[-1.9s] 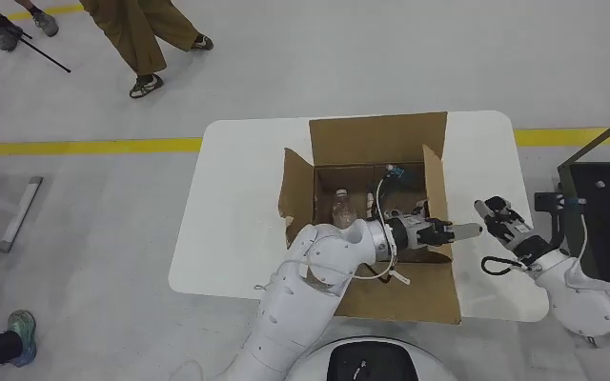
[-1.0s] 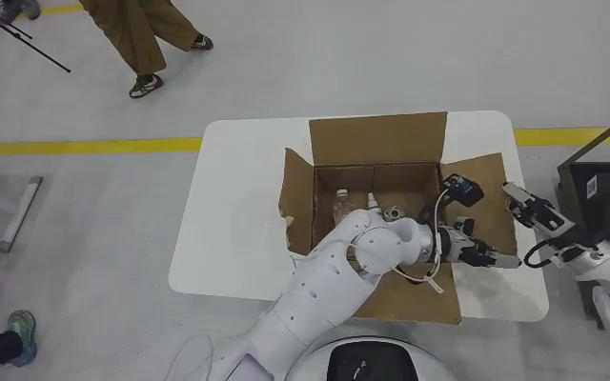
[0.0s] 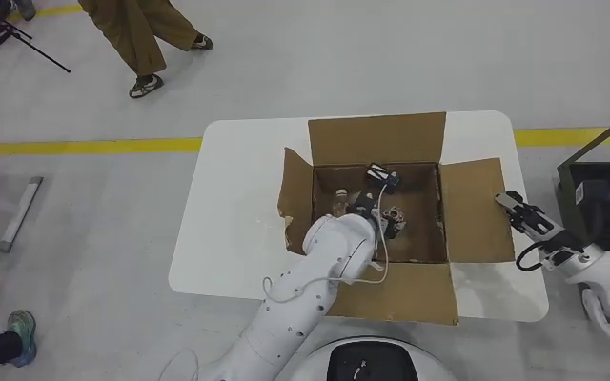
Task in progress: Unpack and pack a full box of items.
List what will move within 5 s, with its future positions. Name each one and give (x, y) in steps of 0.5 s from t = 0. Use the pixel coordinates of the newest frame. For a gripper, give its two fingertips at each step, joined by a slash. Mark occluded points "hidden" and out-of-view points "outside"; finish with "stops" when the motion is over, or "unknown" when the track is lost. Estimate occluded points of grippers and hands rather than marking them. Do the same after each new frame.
clear plastic bottle: (345, 218) (344, 218) (343, 218) hidden hidden hidden hidden hidden (351, 206) (306, 174) (296, 174)
robot's left gripper: (355, 198)/(408, 228) (343, 202)/(394, 230) (326, 204)/(377, 226) (322, 222)/(374, 236) (319, 219)/(367, 231) (320, 221)/(363, 232) (328, 223)/(352, 229) (340, 209)/(366, 216) (334, 197)/(365, 203) (288, 171)/(322, 173) (274, 172)/(309, 172)

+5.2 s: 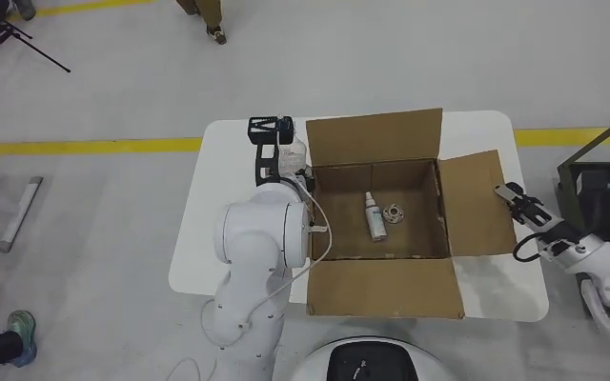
cardboard box: (386, 211) (401, 207) stops
clear plastic bottle: (292, 173) (266, 172) (245, 201) (258, 232) (265, 246) (271, 253) (275, 257) stops
white spray bottle: (376, 217) (382, 215) (391, 213) stops
round metal flange: (393, 213) (405, 210) stops
robot's left gripper: (274, 172)/(309, 172) (255, 164)/(290, 161) (230, 203)/(261, 201) (245, 234)/(273, 238) (247, 234)/(275, 238) (256, 253)/(281, 256) (256, 256)/(286, 259) (244, 248)/(294, 251) (234, 236)/(289, 236) stops
robot's right gripper: (495, 188)/(495, 188) (518, 181)/(518, 181) (537, 170)/(534, 187) (554, 172)/(548, 191) (548, 177)/(544, 197) (557, 178)/(550, 198) (553, 176)/(548, 196) (587, 153)/(573, 169) (493, 164)/(495, 162) (482, 169)/(482, 169) (422, 200)/(423, 200)

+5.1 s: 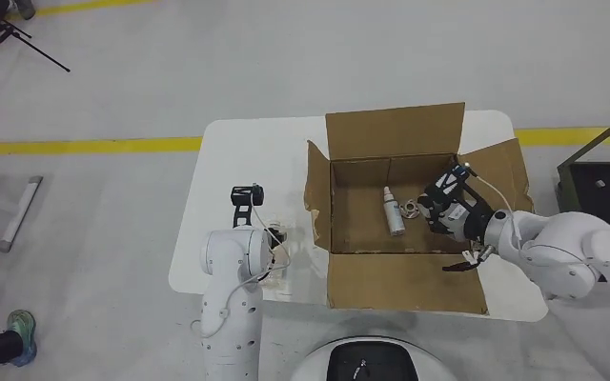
white spray bottle: (394, 212) (394, 212) (394, 212) (394, 212) (394, 212) (392, 212) (391, 212) (385, 212) stops
robot's right gripper: (416, 207)/(417, 206) (419, 203)/(419, 203) (418, 193)/(419, 193) (420, 192)/(420, 192) (382, 201)/(405, 196) (381, 203)/(406, 199) (382, 210)/(406, 205) (372, 215)/(395, 210) (367, 215)/(398, 208) (367, 219)/(394, 212) (374, 216)/(387, 213)

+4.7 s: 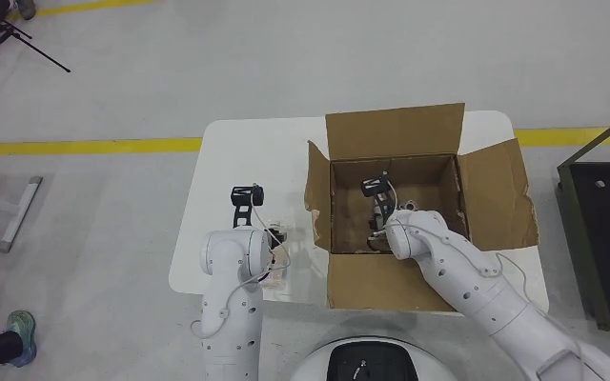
white spray bottle: (380, 215) (382, 207) (412, 175) (465, 183) (518, 191) (571, 199) (570, 237) (570, 245) stops
robot's right gripper: (369, 220)/(393, 214) (373, 205)/(387, 202) (399, 178)/(415, 174) (401, 179)/(417, 175) (465, 165)/(485, 165) (553, 198)/(574, 200) (555, 243)/(575, 245) stops

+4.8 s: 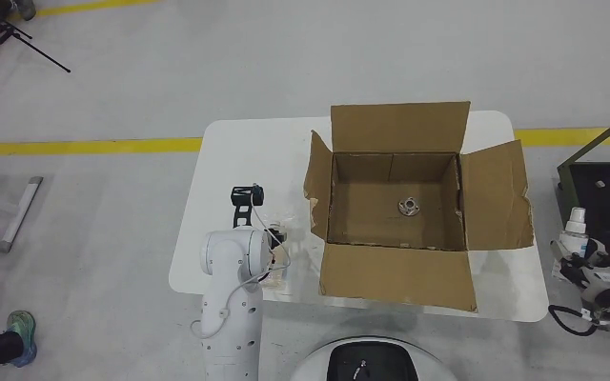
white spray bottle: (570, 245) (570, 245) (570, 245) (557, 249) (531, 266) (521, 272) (520, 273) (519, 273) (518, 273) hidden hidden
robot's right gripper: (555, 243)/(575, 245) (555, 243)/(575, 245) (555, 243)/(575, 245) (551, 243)/(580, 246) (535, 246)/(607, 253) (533, 244)/(607, 249) (594, 211)/outside (489, 195)/(564, 163) (471, 201)/(541, 167) (397, 207)/(452, 174) (396, 206)/(450, 174)

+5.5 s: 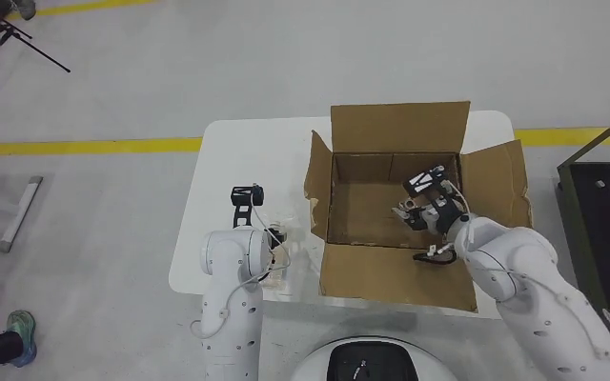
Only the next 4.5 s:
robot's right gripper: (390, 214)/(443, 184) (386, 217)/(431, 185) (384, 219)/(426, 185) (394, 227)/(436, 189) (395, 230)/(437, 193) (395, 227)/(432, 192) (405, 216)/(421, 201) (403, 212)/(421, 197) (403, 213)/(419, 198) (400, 208)/(405, 203)

